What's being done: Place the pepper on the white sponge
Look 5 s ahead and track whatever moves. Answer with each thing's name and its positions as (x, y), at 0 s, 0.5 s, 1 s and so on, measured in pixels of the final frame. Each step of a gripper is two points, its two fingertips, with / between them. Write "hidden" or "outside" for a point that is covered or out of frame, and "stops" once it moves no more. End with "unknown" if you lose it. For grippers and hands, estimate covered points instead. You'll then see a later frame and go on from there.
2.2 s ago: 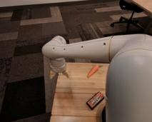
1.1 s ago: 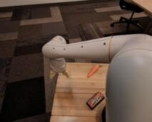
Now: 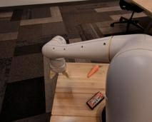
robot's right gripper: (52, 81)/(67, 79) (52, 81)/(67, 79) (52, 81)/(67, 79) (52, 81)/(67, 79) (57, 79)/(72, 79) (72, 73)/(86, 77) (77, 70)/(91, 74) stops

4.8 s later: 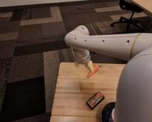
robot's right gripper: (77, 70)/(91, 74) (77, 70)/(91, 74) (79, 67)/(92, 71) (80, 64)/(92, 69) (80, 64)/(92, 69) (80, 64)/(92, 69) (80, 64)/(92, 69) (80, 64)/(92, 69) (80, 64)/(92, 69) (80, 64)/(92, 69) (85, 69)/(95, 74)

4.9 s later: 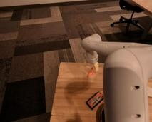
orange pepper: (94, 71) (94, 71) (94, 71) (94, 71) (94, 70) (106, 69) (119, 72) (124, 73) (147, 82) (149, 84) (151, 90)
robot's right gripper: (85, 68)/(95, 74) (85, 69)/(95, 74) (86, 68)/(97, 74) (88, 69)/(98, 74) (94, 70)/(95, 71) (111, 70)/(112, 70) (120, 71)/(121, 72) (126, 72)/(127, 73) (150, 80)/(151, 81) (151, 80)/outside outside

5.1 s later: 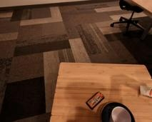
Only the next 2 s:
orange pepper: (151, 93) (151, 92) (149, 91) stops
robot's right gripper: outside (151, 87)/outside (148, 87)/(149, 87) (147, 89)/(148, 90) (144, 88)/(151, 91)

